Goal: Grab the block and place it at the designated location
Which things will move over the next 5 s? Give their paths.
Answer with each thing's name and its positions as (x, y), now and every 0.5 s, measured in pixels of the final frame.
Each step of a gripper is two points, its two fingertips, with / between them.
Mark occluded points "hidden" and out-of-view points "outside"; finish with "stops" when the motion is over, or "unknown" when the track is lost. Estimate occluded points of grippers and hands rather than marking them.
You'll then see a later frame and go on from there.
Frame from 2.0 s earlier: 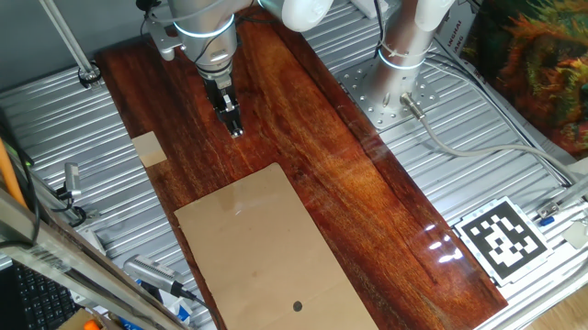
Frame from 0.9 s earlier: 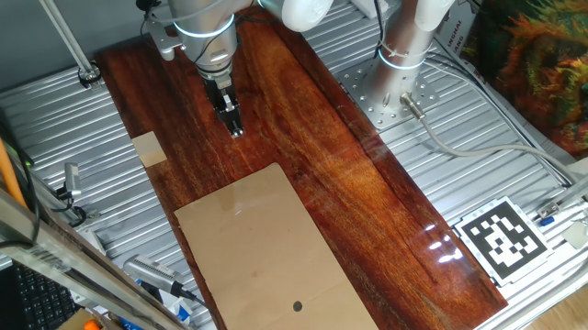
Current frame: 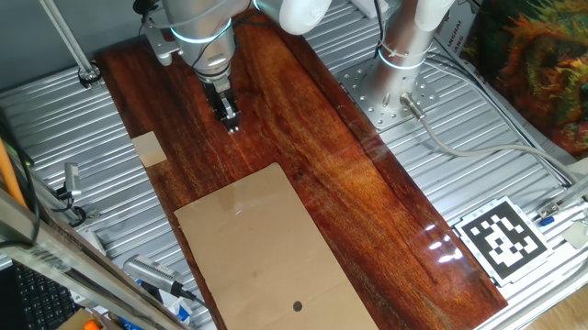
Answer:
gripper: (231, 131)/(220, 112) (227, 124)/(225, 121) (226, 123)/(226, 123) (224, 124)/(224, 124) (198, 126)/(198, 126) (173, 125)/(173, 125) (154, 129)/(154, 129) (144, 139)/(144, 139) (145, 139)/(145, 139) (145, 142)/(142, 137) (149, 148)/(138, 130)

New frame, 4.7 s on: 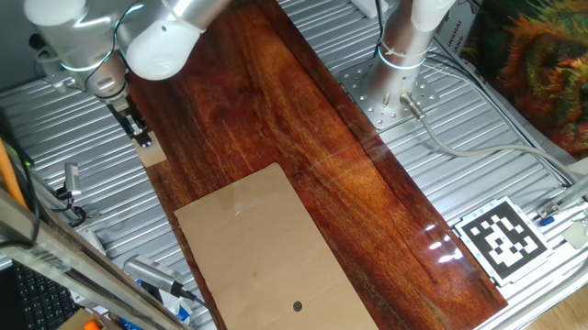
wooden block: (150, 150) (150, 150) (150, 150) (150, 150) (150, 150) (149, 149) (148, 147) (158, 150) (175, 156) (195, 172) (213, 189)
gripper: (146, 143)/(141, 135) (150, 151)/(136, 129) (153, 158)/(138, 132) (155, 161)/(140, 135) (153, 159)/(142, 140) (152, 158)/(143, 142) (150, 156)/(141, 140) (158, 157)/(149, 141) (179, 165)/(170, 149) (201, 179)/(193, 161) (215, 200)/(208, 181)

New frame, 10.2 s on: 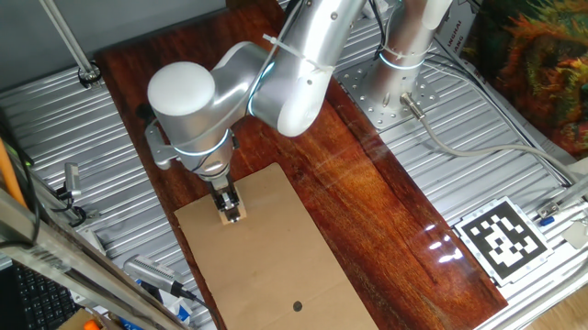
wooden block: (231, 207) (231, 207) (232, 207) (242, 233) (274, 265) (287, 281) (300, 297) stops
gripper: (232, 216)/(223, 196) (232, 215)/(223, 196) (234, 221)/(225, 201) (251, 253)/(243, 232) (283, 279)/(276, 255) (297, 303)/(289, 278) (302, 306)/(295, 281) (304, 309)/(294, 285) (307, 318)/(295, 294) stops

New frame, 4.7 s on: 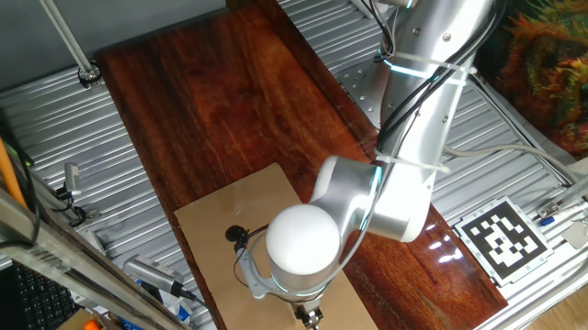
gripper: (307, 316)/(295, 293) (304, 316)/(292, 293) (305, 313)/(292, 290) (317, 316)/(296, 279) (317, 279)/(292, 242) (300, 235)/(274, 203) (276, 201)/(252, 174) (267, 200)/(251, 176) stops

